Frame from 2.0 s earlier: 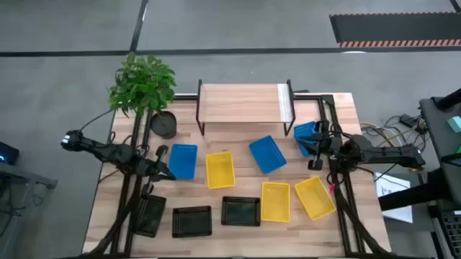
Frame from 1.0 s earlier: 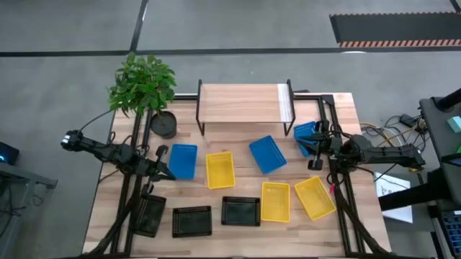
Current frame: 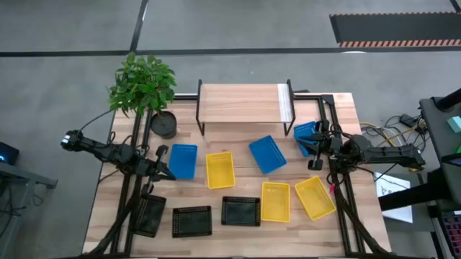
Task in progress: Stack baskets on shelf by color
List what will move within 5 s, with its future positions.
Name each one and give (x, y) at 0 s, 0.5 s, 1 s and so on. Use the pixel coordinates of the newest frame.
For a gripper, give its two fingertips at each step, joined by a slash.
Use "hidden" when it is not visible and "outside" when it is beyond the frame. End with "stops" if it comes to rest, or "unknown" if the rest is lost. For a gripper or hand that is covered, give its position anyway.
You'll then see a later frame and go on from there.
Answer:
robot's left gripper: (177, 181)/(177, 181) (173, 179)/(173, 179) (172, 182)/(172, 182) (159, 173)/(159, 173) (174, 160)/(174, 160) (201, 168)/(201, 168) (207, 186)/(207, 186) (185, 187)/(185, 187) (181, 177)/(182, 183) (178, 174)/(178, 180) (180, 179)/(180, 180)

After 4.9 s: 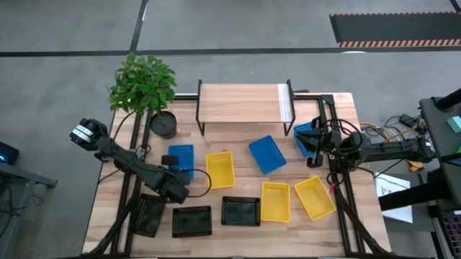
blue plastic basket: (181, 162) (198, 164) (222, 147) (225, 117) (226, 99) (224, 99) (222, 99) (223, 101) stops
robot's left gripper: (178, 178)/(178, 178) (196, 182)/(196, 182) (219, 163)/(219, 163) (223, 127)/(223, 127) (224, 115)/(224, 115) (220, 116)/(220, 116) (220, 117)/(220, 117) (220, 117)/(221, 118) (221, 114)/(221, 117) (218, 120)/(218, 124) (211, 149)/(211, 152)
robot's right gripper: (289, 138)/(289, 136) (288, 138)/(289, 136) (288, 138)/(289, 136) (288, 138)/(289, 136) (288, 138)/(289, 136) (288, 138)/(289, 136) (288, 138)/(289, 136) (288, 138)/(288, 136) (288, 138)/(288, 136) (285, 138)/(286, 136) (262, 136)/(262, 134)

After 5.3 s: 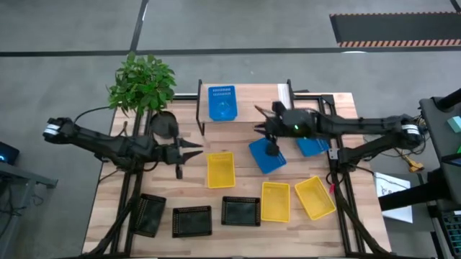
blue plastic basket: (223, 103) (221, 103) (220, 103) (215, 102) (212, 101) stops
robot's left gripper: (202, 147)/(202, 150) (195, 145)/(195, 149) stops
robot's right gripper: (252, 127)/(253, 125) (243, 106)/(244, 105) (233, 110)/(233, 108) (228, 107)/(228, 106) (226, 101)/(226, 100) (229, 100)/(229, 99) (230, 135)/(230, 133) (225, 172)/(225, 171) (230, 179)/(230, 177) (221, 185)/(222, 175) (216, 191)/(216, 182)

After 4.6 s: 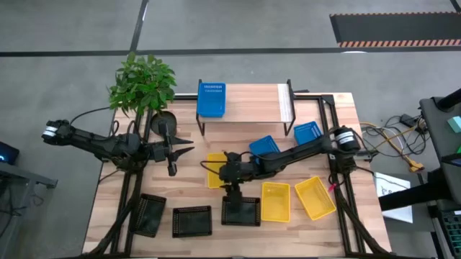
yellow plastic basket: (221, 170) (221, 170) (222, 170) (224, 169) (225, 169) (235, 143) (245, 116) (245, 103) (244, 100) stops
robot's right gripper: (219, 186)/(220, 176) (216, 191)/(216, 182) (217, 189)/(217, 187) (219, 186)/(219, 186) (226, 183)/(226, 183) (239, 162)/(239, 162) (242, 130)/(242, 130) (240, 115)/(240, 115) stops

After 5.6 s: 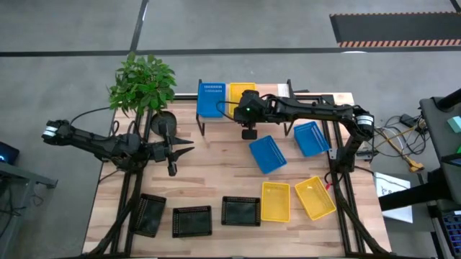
blue plastic basket: (267, 154) (267, 154) (267, 154) (267, 154) (267, 154) (267, 154) (267, 154) (268, 154) (264, 156) (252, 158) (228, 144)
robot's right gripper: (238, 118)/(238, 112) (237, 116)/(238, 110) (234, 120)/(235, 114) (248, 162)/(248, 155) (264, 178)/(263, 172) (273, 179)/(272, 173) (273, 176)/(272, 171) (274, 174)/(273, 169) (268, 172)/(268, 172) (253, 176)/(253, 176) (231, 161)/(231, 161)

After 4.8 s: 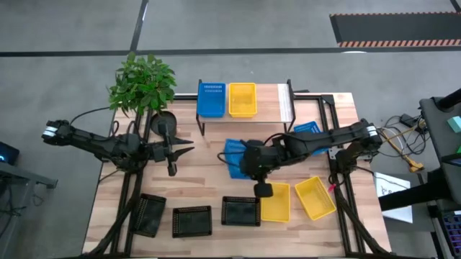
blue plastic basket: (241, 159) (219, 124) (209, 97) (212, 89) (213, 93) (213, 98) stops
robot's right gripper: (243, 174)/(243, 174) (217, 141)/(217, 141) (206, 114)/(206, 113) (212, 106)/(212, 106) (213, 110)/(213, 110) (214, 110)/(214, 108) (213, 113)/(214, 108) (230, 143)/(230, 142) (238, 183)/(238, 182) (233, 206)/(232, 204) (228, 202)/(227, 200)

